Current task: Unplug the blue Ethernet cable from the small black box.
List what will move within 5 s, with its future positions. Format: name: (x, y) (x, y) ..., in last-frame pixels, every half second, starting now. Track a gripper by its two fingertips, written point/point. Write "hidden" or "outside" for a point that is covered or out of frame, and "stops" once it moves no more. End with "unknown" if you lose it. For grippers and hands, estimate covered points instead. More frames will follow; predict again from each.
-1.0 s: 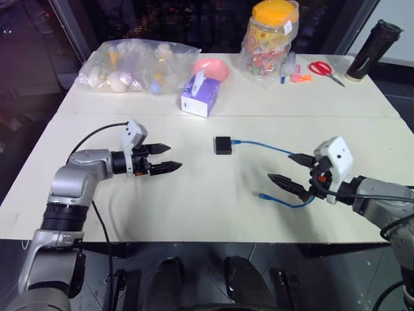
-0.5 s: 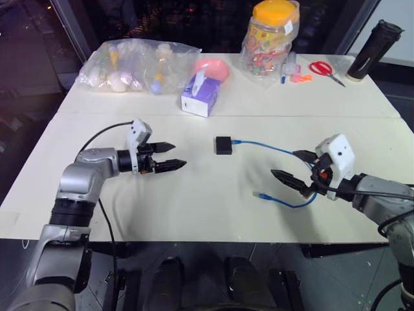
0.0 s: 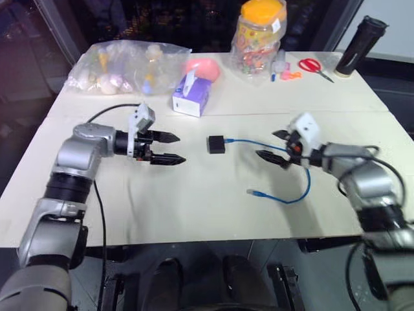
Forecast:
small black box: (217, 144) (213, 145) (208, 142) (229, 104) (224, 103) (224, 106) (225, 101) (230, 108) (236, 112) (228, 109) (221, 110)
blue Ethernet cable: (275, 170) (272, 170) (272, 172) (279, 148) (279, 147) (277, 148) (282, 137) (290, 143) (296, 147) (307, 156) (314, 168)
left gripper: (186, 159)/(180, 139) (179, 169)/(169, 149) (173, 157)/(160, 139) (214, 98)/(205, 91) (235, 96)/(235, 91) (234, 98)/(232, 94) (232, 89)/(230, 86) (237, 95)/(235, 92) (243, 99)/(241, 96) (235, 97)/(233, 94) (230, 100)/(226, 97)
right gripper: (256, 152)/(272, 133) (221, 148)/(234, 130) (220, 144)/(223, 140) (243, 100)/(245, 96) (239, 98)/(240, 94) (244, 105)/(252, 84) (258, 113)/(258, 106) (253, 106)/(253, 99) (250, 103)/(250, 98) (274, 100)/(274, 95) (306, 106)/(307, 102)

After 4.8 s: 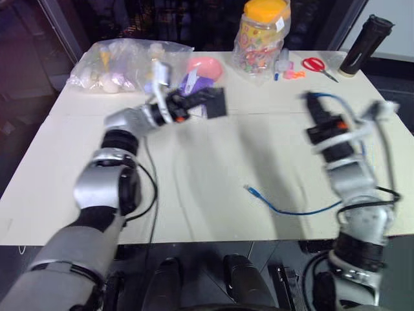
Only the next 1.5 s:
small black box: (215, 103) (230, 120) (232, 133) (228, 140)
blue Ethernet cable: (314, 162) (314, 176) (315, 184) (315, 185)
left gripper: (223, 93)/(220, 89) (240, 112)/(236, 109) (246, 130)/(238, 122) (246, 143)/(232, 128)
right gripper: (308, 97)/(309, 93) (304, 119)/(306, 115) (292, 135)/(304, 136) (282, 143)/(305, 148)

